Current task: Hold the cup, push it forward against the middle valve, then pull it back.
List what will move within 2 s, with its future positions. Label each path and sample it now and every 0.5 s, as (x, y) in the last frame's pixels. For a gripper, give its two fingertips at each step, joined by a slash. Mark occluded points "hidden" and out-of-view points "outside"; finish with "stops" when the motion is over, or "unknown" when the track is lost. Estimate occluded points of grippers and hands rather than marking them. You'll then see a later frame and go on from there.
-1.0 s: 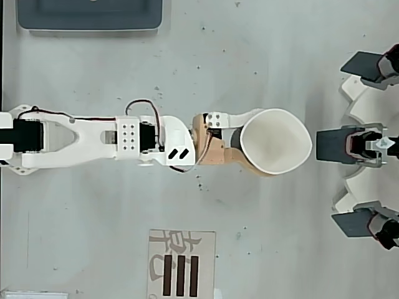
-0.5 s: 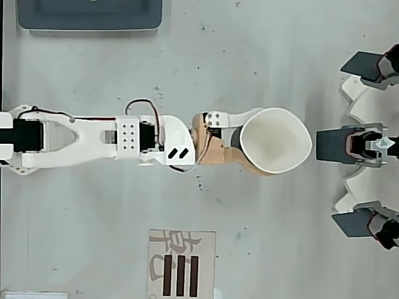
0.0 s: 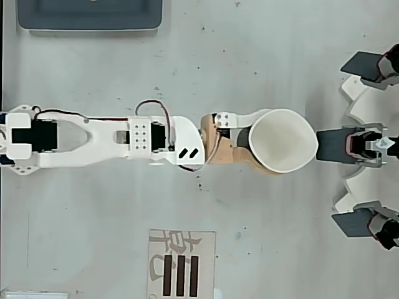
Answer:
white paper cup: (279, 141) (311, 140) (308, 140) (280, 141) (275, 141)
dark gray valve lever: (339, 146) (353, 146) (352, 146) (341, 146) (339, 146)
white and tan gripper: (280, 112)/(282, 173) (312, 112)/(313, 172) (308, 112)/(309, 172) (281, 112)/(283, 173) (276, 111)/(277, 173)

